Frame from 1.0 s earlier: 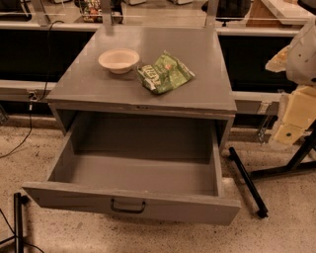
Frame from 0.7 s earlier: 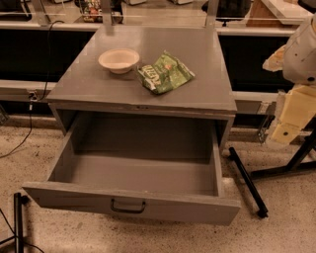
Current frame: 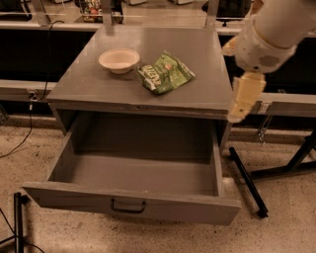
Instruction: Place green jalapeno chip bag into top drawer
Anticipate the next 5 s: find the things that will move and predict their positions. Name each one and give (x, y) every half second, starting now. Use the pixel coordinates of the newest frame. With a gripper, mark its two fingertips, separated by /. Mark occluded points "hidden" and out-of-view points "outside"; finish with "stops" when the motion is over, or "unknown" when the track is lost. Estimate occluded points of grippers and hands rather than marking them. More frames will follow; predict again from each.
green jalapeno chip bag: (165, 74) (165, 74) (165, 74) (165, 74) (165, 71) (165, 66) (165, 61) (151, 74) (151, 76) (146, 99) (141, 119)
robot gripper with yellow fingers: (223, 51)/(234, 120) (196, 42)/(209, 99) (180, 42)/(191, 92) (166, 52)/(175, 95) (161, 54)/(168, 87) (159, 52)/(164, 73) (158, 50)/(159, 60) (146, 61)/(147, 71) (145, 63)/(145, 73) (140, 87)/(139, 95) (135, 108)/(133, 116)

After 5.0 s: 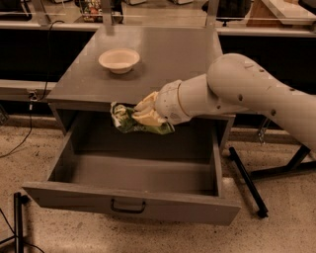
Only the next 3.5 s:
green jalapeno chip bag: (141, 119) (142, 126) (141, 147) (146, 164) (149, 169) (149, 171) (147, 172) (146, 172)
robot gripper with yellow fingers: (135, 108)/(133, 116) (136, 116)/(134, 124) (136, 140)/(133, 147) (142, 155)/(139, 162) (145, 161)/(141, 167) (146, 161)/(141, 170) (146, 159)/(137, 175) (147, 158)/(135, 179)

